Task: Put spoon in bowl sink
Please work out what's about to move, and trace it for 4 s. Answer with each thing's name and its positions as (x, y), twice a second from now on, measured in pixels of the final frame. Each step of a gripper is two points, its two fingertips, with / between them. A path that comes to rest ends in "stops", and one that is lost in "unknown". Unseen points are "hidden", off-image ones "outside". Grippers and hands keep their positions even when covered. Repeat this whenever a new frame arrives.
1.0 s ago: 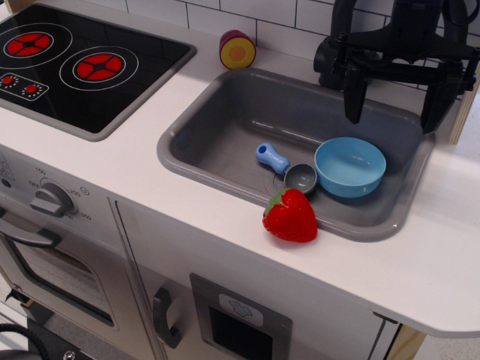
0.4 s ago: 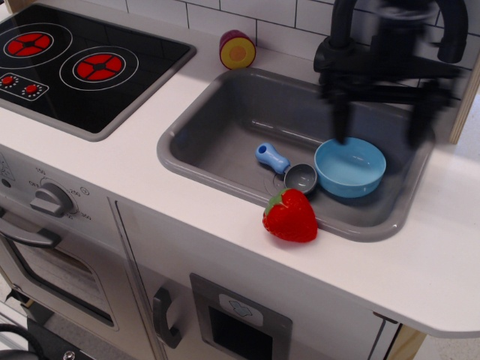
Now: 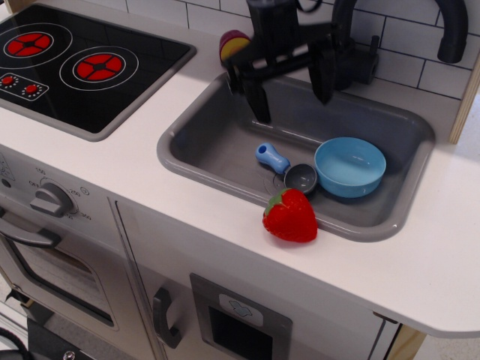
gray spoon with blue handle: (287, 169) (287, 169) (287, 169) (287, 169) (285, 173) (294, 149) (314, 126) (330, 138) (340, 157)
black gripper: (265, 122)/(325, 103) (254, 145)/(302, 119) (247, 166)/(289, 143) (254, 173)/(288, 154) (260, 176)/(283, 164) (267, 155)/(291, 141) (285, 132)/(309, 118) (299, 139)/(324, 125) (304, 150)/(332, 137)

